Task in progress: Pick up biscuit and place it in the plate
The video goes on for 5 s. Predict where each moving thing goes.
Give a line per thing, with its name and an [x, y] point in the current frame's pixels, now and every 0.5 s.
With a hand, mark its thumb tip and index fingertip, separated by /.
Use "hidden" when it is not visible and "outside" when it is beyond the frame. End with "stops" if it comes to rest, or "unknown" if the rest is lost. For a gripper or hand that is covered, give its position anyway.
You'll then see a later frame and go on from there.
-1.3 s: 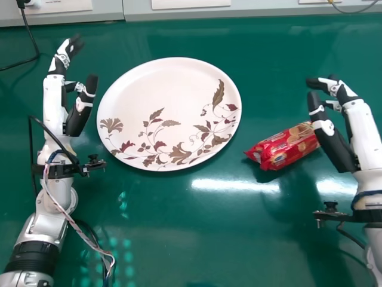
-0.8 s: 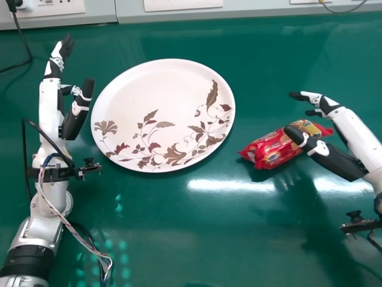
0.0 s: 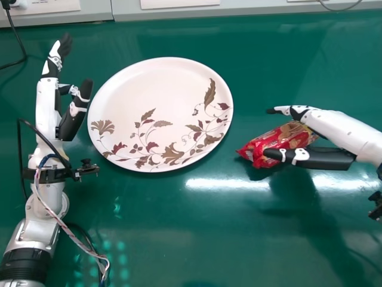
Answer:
red biscuit packet: [282, 143] [282, 143] [282, 143] [282, 143] [281, 140] [279, 137] [266, 126] [235, 103] [204, 80] [172, 66] [164, 72]
left robot hand: [88, 81]/[67, 35] [89, 81]/[69, 36] [88, 81]/[68, 36] [86, 80]/[65, 34] [82, 80]/[60, 34] [78, 80]/[56, 35] [76, 80]/[54, 36] [79, 80]/[57, 35] [82, 79]/[60, 35] [85, 78]/[63, 33] [85, 77]/[63, 30]
right robot hand: [264, 152]/[267, 111] [267, 161]/[268, 115] [267, 172]/[264, 122] [264, 176]/[262, 129] [258, 166]/[262, 127] [252, 152]/[264, 123] [236, 136]/[252, 111] [205, 116]/[220, 86] [173, 96]/[188, 62] [140, 82]/[155, 49] [132, 83]/[148, 58]

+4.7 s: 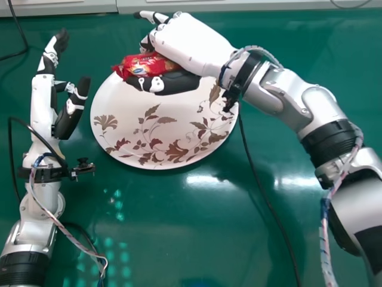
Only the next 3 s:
red biscuit packet: [158, 66] [167, 76] [174, 83] stops
left robot hand: [86, 78]/[64, 31] [85, 76]/[62, 29] [83, 76]/[59, 27] [85, 75]/[61, 27] [87, 77]/[65, 31] [90, 78]/[72, 38] [93, 78]/[79, 45]
right robot hand: [127, 80]/[142, 51] [135, 85]/[152, 62] [146, 93]/[152, 47] [155, 61]/[164, 22] [225, 19]/[236, 5] [287, 15]/[283, 15] [319, 41]/[288, 41]

